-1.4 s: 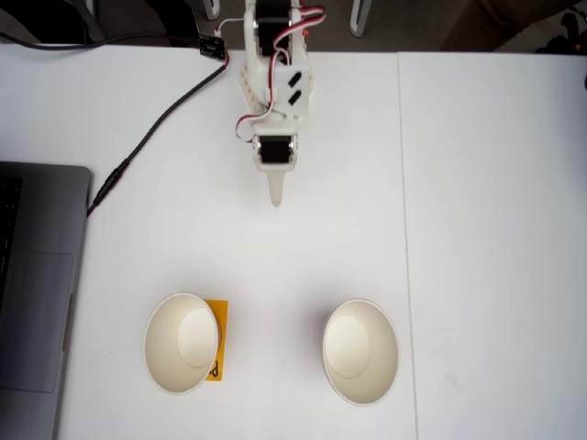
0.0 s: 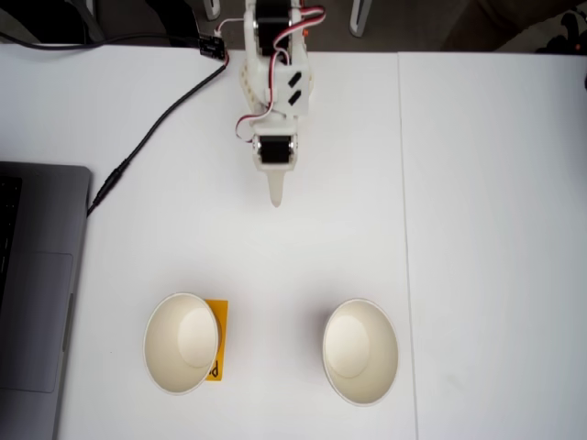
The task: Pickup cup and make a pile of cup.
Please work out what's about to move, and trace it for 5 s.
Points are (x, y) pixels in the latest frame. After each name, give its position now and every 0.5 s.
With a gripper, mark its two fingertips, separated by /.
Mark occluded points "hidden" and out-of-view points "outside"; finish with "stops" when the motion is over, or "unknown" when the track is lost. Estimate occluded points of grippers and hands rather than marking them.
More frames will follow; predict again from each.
white robot gripper: (276, 205)/(276, 201) (276, 205)/(276, 201) (276, 205)/(276, 201) (276, 205)/(276, 201) (276, 205)/(276, 201) (276, 205)/(276, 201) (276, 205)/(276, 201) (276, 205)/(276, 201) (276, 207)/(276, 201) (267, 237)/(268, 231) (239, 279)/(241, 271)

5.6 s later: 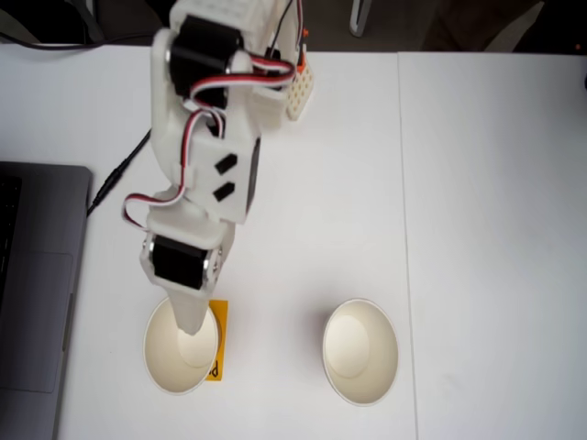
white robot gripper: (190, 333)/(194, 321) (129, 379)/(164, 324) (134, 374)/(174, 309) (154, 359)/(185, 292) (156, 363)/(185, 295) (161, 356)/(188, 291) (173, 341)/(194, 281) (179, 336)/(198, 279) (181, 340)/(199, 284) (178, 351)/(197, 294) (184, 349)/(200, 298)

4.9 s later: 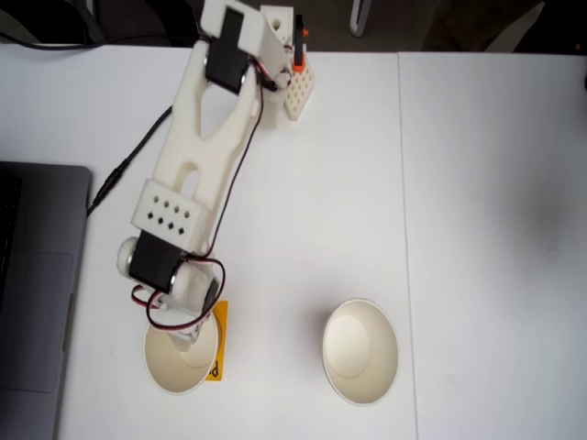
paper cup with yellow note: (182, 344) (182, 344) (182, 344) (187, 331) (187, 332) (170, 350) (186, 356) (232, 355) (293, 339) (360, 313) (388, 301)
white robot gripper: (183, 349)/(200, 297) (187, 346)/(201, 302) (191, 335)/(201, 302) (198, 310)/(201, 302) (198, 310)/(201, 302) (181, 323)/(183, 315) (194, 328)/(196, 320) (237, 326)/(237, 317) (293, 302)/(292, 293) (348, 283)/(346, 276) (371, 276)/(369, 269)

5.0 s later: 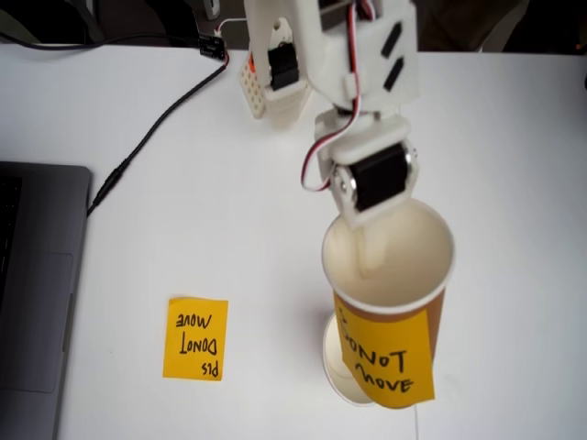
paper cup with yellow note: (388, 301) (389, 316) (380, 332) (370, 340) (375, 333) (380, 325) (379, 327) (373, 332) (365, 336) (355, 343) (344, 349)
white robot gripper: (371, 276)/(369, 269) (371, 288)/(369, 280) (364, 304)/(362, 296) (355, 310)/(353, 302) (358, 301)/(355, 293) (361, 291)/(358, 284) (361, 293)/(358, 286) (356, 299)/(353, 292) (350, 305)/(348, 298) (347, 315)/(343, 302) (358, 344)/(343, 302)

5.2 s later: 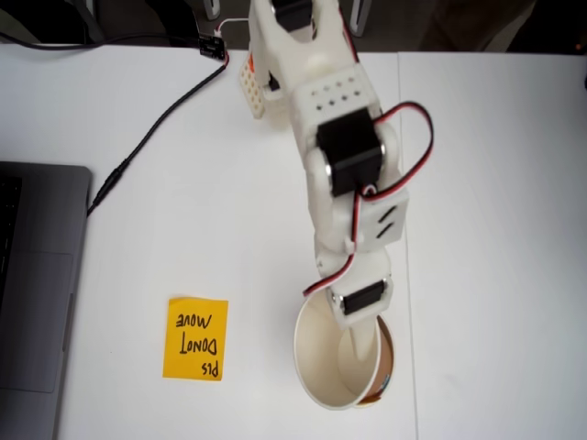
paper cup with yellow note: (343, 349) (343, 344) (344, 333) (344, 322) (345, 313) stops
white paper cup: (357, 354) (357, 354) (353, 345) (350, 335) (347, 328) stops
white robot gripper: (363, 357)/(343, 302) (361, 354)/(342, 300) (353, 329)/(340, 292) (346, 305)/(338, 283) (341, 292)/(336, 277) (352, 326)/(336, 276) (351, 339)/(331, 270) (334, 320)/(319, 257) (317, 302)/(306, 243) (293, 276)/(289, 231) (274, 257)/(274, 228)

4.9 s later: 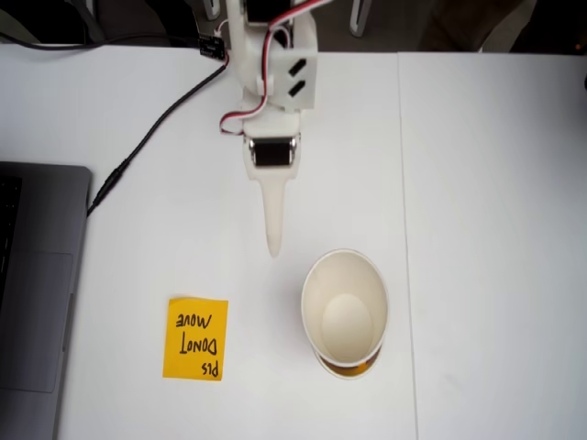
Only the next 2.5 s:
white robot gripper: (274, 256)/(274, 222) (274, 262)/(274, 250) (273, 233)/(273, 228) (274, 216)/(274, 211) (274, 207)/(274, 202) (274, 205)/(274, 201)

